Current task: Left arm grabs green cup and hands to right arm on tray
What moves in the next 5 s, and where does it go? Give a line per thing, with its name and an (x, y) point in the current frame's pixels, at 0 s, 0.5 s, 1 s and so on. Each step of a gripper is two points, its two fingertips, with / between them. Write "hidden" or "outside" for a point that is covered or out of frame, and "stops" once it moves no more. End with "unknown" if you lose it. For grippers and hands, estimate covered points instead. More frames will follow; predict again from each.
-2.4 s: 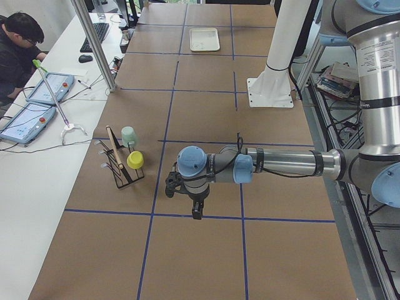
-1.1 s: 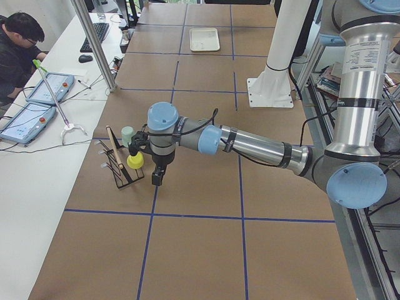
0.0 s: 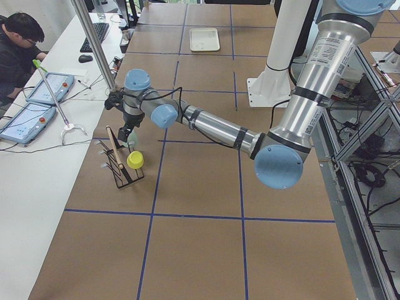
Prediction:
pale green cup: (129, 136) (129, 136) (129, 136) (129, 136) (128, 135) (125, 132) (123, 128) (133, 115) (151, 97) (166, 82) (181, 68)
robot's left gripper: (124, 139)/(136, 126) (127, 137)/(138, 126) (124, 137)/(135, 126) (125, 139)/(136, 128) (126, 139)/(136, 129) (126, 137)/(134, 129) (119, 129)/(127, 121) (127, 114)/(134, 106) (155, 98)/(156, 88) (173, 81)/(172, 70) (184, 76)/(182, 65)
robot's right gripper: (206, 4)/outside (206, 4)/outside (206, 4)/outside (206, 4)/outside (206, 4)/outside (206, 4)/outside (206, 4)/outside (206, 4)/outside (202, 5)/(199, 1) (192, 1)/(190, 1) (187, 6)/(186, 7)

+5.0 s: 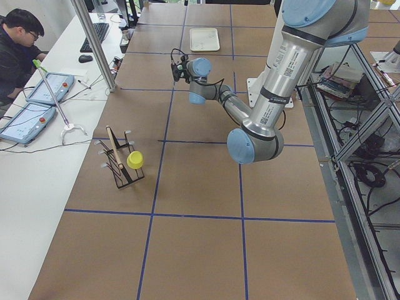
pale green cup: (181, 67) (189, 58) (197, 49) (204, 45) (212, 41) (215, 38) stops
robot's left gripper: (184, 76)/(182, 65) (190, 65)/(187, 54) (201, 55)/(199, 44) (209, 50)/(207, 40) (216, 49)/(214, 38) stops
robot's right gripper: (187, 7)/(186, 7) (193, 24)/(193, 28) (203, 24)/(202, 33) (212, 21)/(211, 34) (213, 19)/(212, 33) (211, 24)/(211, 38) (212, 24)/(212, 38) (212, 26)/(212, 39) (213, 29)/(213, 40) (213, 34)/(213, 38) (214, 36)/(214, 38)

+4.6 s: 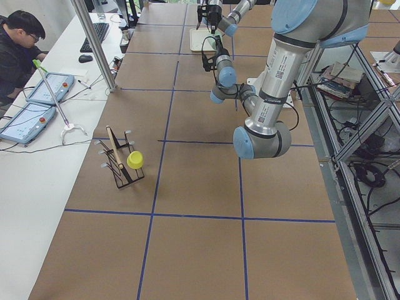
pale green cup: (216, 37) (216, 38) (210, 40) (201, 44) (196, 43) (196, 36) (198, 34) (200, 35) (203, 35) stops
robot's left gripper: (219, 47)/(217, 37) (218, 49)/(216, 36) (212, 53)/(209, 38) (196, 66)/(192, 51) (178, 90)/(175, 74) (182, 106)/(181, 92) (190, 120)/(192, 107) (192, 122)/(194, 109) (192, 123)/(194, 109) (192, 122)/(194, 109) (190, 126)/(194, 113)
robot's right gripper: (214, 35)/(214, 38) (215, 37)/(215, 38) (216, 36)/(216, 37) (206, 41)/(206, 41) (193, 46)/(193, 46) (195, 41)/(194, 41) (201, 34)/(201, 34) (204, 34)/(204, 34) (203, 37)/(203, 35) (203, 36)/(202, 29) (203, 20)/(200, 13)

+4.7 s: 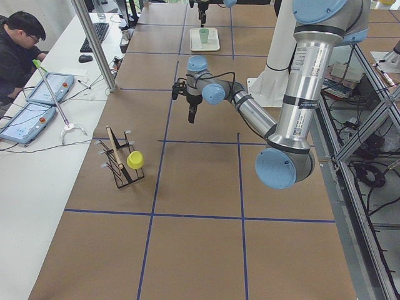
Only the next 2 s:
robot's left gripper: (191, 122)/(194, 109) (186, 142)/(193, 128) (193, 201)/(199, 181) (209, 223)/(213, 200) (213, 225)/(216, 202)
robot's right gripper: (202, 29)/(200, 22) (204, 12)/(201, 6) (208, 5)/outside stops

